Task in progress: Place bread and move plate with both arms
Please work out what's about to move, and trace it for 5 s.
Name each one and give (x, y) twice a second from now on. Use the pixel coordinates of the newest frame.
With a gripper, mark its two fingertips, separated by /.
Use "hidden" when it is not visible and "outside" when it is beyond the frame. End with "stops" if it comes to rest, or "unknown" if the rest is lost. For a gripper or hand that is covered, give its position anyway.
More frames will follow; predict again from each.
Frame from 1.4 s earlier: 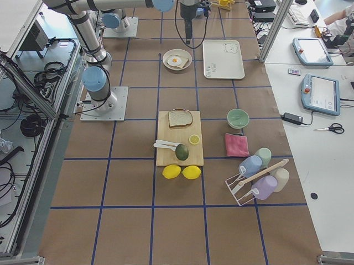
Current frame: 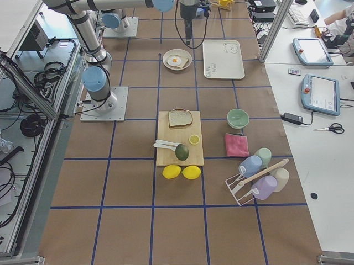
robot's right gripper: (187, 34)/(188, 45) (187, 34)/(188, 45) (187, 35)/(188, 45) (187, 35)/(187, 45) (187, 35)/(187, 45) (187, 35)/(188, 45) (188, 36)/(188, 46) (192, 48)/(190, 60) (193, 66)/(190, 77) (190, 90)/(185, 99) (187, 101)/(182, 108)

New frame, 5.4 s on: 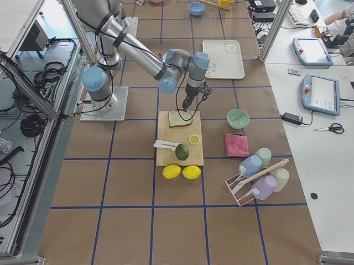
plain bread slice: (180, 118) (180, 118) (180, 118) (180, 118) (180, 117) (181, 113) (181, 108) (180, 91) (177, 64) (176, 56) (174, 55)
robot's right gripper: (189, 105)/(184, 111) (190, 109)/(186, 114) (189, 110)/(185, 115) (188, 111)/(185, 116) (187, 113)/(186, 115) (187, 114)/(186, 115) (187, 107)/(187, 108) (191, 85)/(190, 85) (186, 56)/(186, 56) (183, 49)/(182, 49) (181, 50)/(181, 50)

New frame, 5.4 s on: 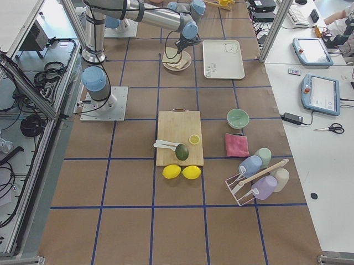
robot's left gripper: outside outside outside outside outside (181, 4)/(181, 11) (178, 26)/(180, 32) (173, 39)/(176, 46) (172, 45)/(175, 51) (173, 49)/(175, 53) (174, 50)/(175, 51)
robot's right gripper: (179, 53)/(178, 53) (183, 53)/(182, 54) (189, 53)/(182, 55) (196, 50)/(187, 56) (201, 49)/(196, 58) (197, 44)/(195, 54) (190, 36)/(191, 47) (193, 38)/(194, 49) (190, 38)/(191, 50) (188, 36)/(189, 48) (188, 35)/(189, 47)

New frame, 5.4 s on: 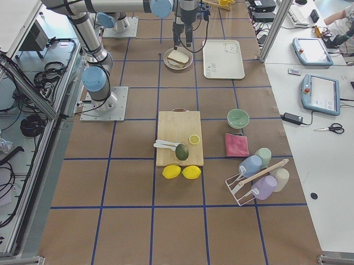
plain bread slice: (178, 56) (186, 51) (202, 47) (213, 47) (216, 49) (220, 52) stops
round cream plate: (178, 58) (186, 52) (201, 48) (212, 48) (216, 51) (220, 54) stops
bread slice with fried egg: (178, 60) (185, 54) (201, 50) (212, 50) (216, 53) (220, 56) stops
robot's left gripper: (176, 49)/(176, 49) (182, 43)/(182, 43) (196, 38)/(197, 38) (211, 40)/(211, 40) (215, 43)/(215, 43) (215, 46)/(215, 46) (210, 38)/(214, 40) (200, 17)/(204, 19) outside/(189, 0) outside outside

